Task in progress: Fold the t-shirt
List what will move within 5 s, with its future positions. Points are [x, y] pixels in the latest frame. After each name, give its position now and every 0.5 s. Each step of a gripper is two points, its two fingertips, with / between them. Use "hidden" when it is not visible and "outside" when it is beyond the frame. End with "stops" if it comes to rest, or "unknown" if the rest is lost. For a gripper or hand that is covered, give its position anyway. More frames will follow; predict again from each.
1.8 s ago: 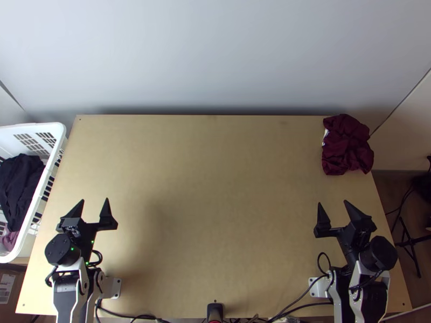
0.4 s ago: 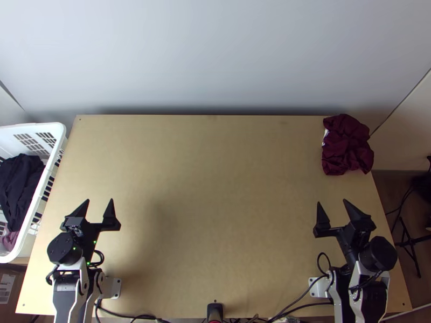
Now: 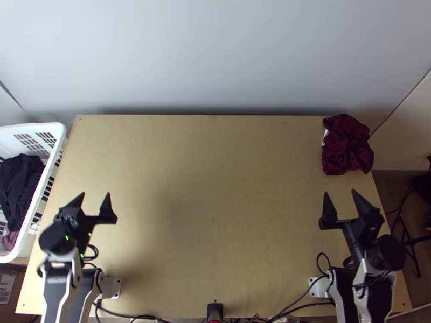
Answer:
dark navy t-shirt: [19, 187] [19, 187] [19, 187] [19, 187] [19, 187] [19, 187] [19, 187] [19, 187] [19, 186] [19, 185] [19, 175]
robot's left gripper: [85, 192]/[111, 193] [63, 146]/[93, 145] [69, 105]/[98, 105] [62, 95]/[89, 93] [18, 123]/[43, 116] outside/[18, 137] outside/[10, 154] outside/[15, 165] [1, 177]/[19, 167] [9, 175]/[9, 175] outside
robot's right gripper: [323, 192]/[351, 189] [328, 158]/[358, 154] [318, 111]/[348, 108] [291, 106]/[319, 102] [271, 119]/[297, 114] [265, 135]/[291, 128] [267, 144]/[292, 137] [269, 147]/[294, 140] [270, 149]/[296, 142] [271, 154]/[296, 147] [271, 158]/[295, 151]

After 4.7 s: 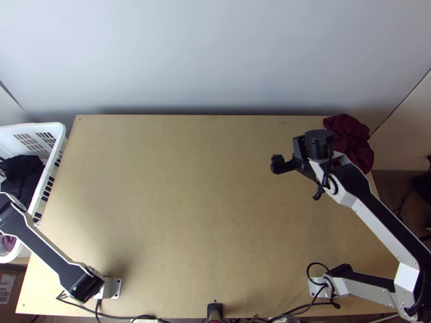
dark navy t-shirt: [20, 184] [18, 169] [17, 155] [24, 141] [64, 131] [103, 121] [148, 118] [223, 132] [251, 154] [229, 154] [217, 162]
robot's left gripper: [6, 175]/[6, 175] outside outside outside outside [46, 6]/[46, 6] [137, 18]/[137, 18] [220, 51]/[220, 51] [257, 83]/[257, 83] [191, 75]/[191, 75] [166, 108]/[189, 118]
robot's right gripper: [271, 156]/[296, 149] [270, 158]/[295, 151] [271, 154]/[296, 147] [270, 160]/[295, 152] [271, 174]/[296, 167] [277, 189]/[301, 182] [282, 200]/[306, 194] [289, 205]/[314, 199] [293, 208]/[317, 203] [289, 209]/[313, 203] [283, 211]/[306, 204]

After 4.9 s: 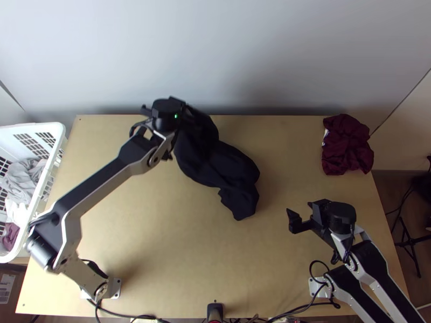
dark navy t-shirt: [218, 161] [214, 162] [210, 162] [206, 163] [214, 159] [232, 162] [257, 174] [266, 180] [265, 179] [265, 177] [256, 160]
robot's left gripper: [170, 103]/[189, 111] [130, 117]/[158, 125] [94, 127]/[125, 131] [81, 130]/[112, 133] [74, 136]/[106, 138] [79, 140]/[110, 143] [111, 156]/[139, 168] [174, 190]/[189, 215] [211, 200]/[220, 225] [220, 197]/[221, 198] [198, 156]/[198, 156]
robot's right gripper: [284, 210]/[307, 203] [265, 224]/[283, 213] [239, 227]/[256, 215] [235, 216]/[240, 212] [241, 194]/[241, 193] [256, 145]/[257, 145] [277, 100]/[277, 100] [270, 108]/[271, 108] [274, 109]/[274, 109] [276, 110]/[277, 110] [291, 103]/[291, 103]

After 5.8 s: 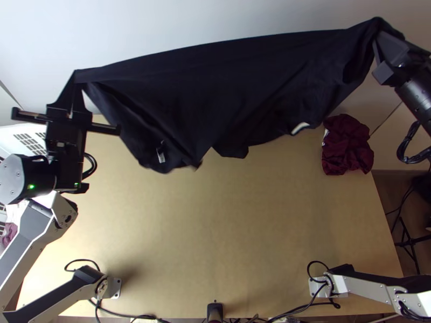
dark navy t-shirt: [224, 94] [241, 148] [244, 184] [234, 207] [228, 213] [228, 207] [213, 239] [201, 249] [199, 233] [202, 209] [203, 183]
robot's left gripper: [77, 67]/[77, 67] [106, 111]/[106, 111] [134, 172]/[134, 172] [91, 174]/[91, 174] [84, 180]/[84, 180] [33, 159]/[33, 159] outside [9, 181]/[9, 181] [119, 184]/[119, 184] [117, 143]/[117, 143] [126, 121]/[126, 121]
robot's right gripper: [371, 26]/[372, 26] [346, 72]/[347, 72] [329, 137]/[329, 137] [371, 183]/[371, 183] [415, 191]/[415, 190] outside outside [382, 204]/[382, 204] [291, 183]/[291, 183] [282, 144]/[282, 144] [276, 120]/[276, 120]

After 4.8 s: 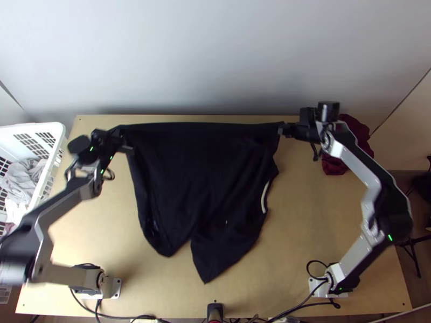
robot's left gripper: [121, 125]/[121, 125] [128, 126]/[138, 129] [122, 137]/[142, 143] [144, 138]/[162, 142] [149, 145]/[167, 147] [145, 144]/[164, 146] [147, 145]/[166, 148] [156, 153]/[174, 154] [154, 154]/[172, 155] [152, 152]/[170, 153] [152, 151]/[169, 152]
robot's right gripper: [278, 126]/[279, 126] [273, 121]/[273, 121] [269, 123]/[270, 123] [268, 128]/[268, 128] [268, 127]/[268, 127] [268, 128]/[268, 128] [267, 127]/[268, 127] [269, 127]/[269, 127] stops

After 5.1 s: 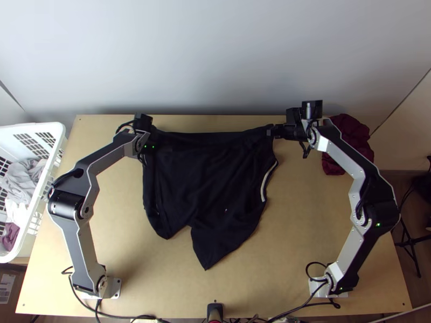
dark navy t-shirt: [205, 184] [206, 184] [207, 182] [209, 168] [243, 174] [275, 176] [278, 179] [277, 181] [277, 184] stops
robot's left gripper: [153, 151]/[167, 152] [158, 147]/[158, 147] [154, 129]/[154, 129] [139, 127]/[139, 127] [137, 131]/[143, 133] [142, 153]/[157, 158] [180, 189]/[199, 205] [209, 186]/[226, 201] [224, 168]/[242, 180] [227, 160]/[245, 168] [233, 162]/[251, 167]
robot's right gripper: [268, 130]/[268, 130] [266, 130]/[266, 130] [271, 124]/[271, 124] [299, 119]/[299, 119] [323, 108]/[323, 108] [341, 110]/[341, 110] [333, 119]/[333, 119] [331, 127]/[332, 127] [331, 138]/[331, 137] [333, 138]/[333, 138] [330, 140]/[330, 140]

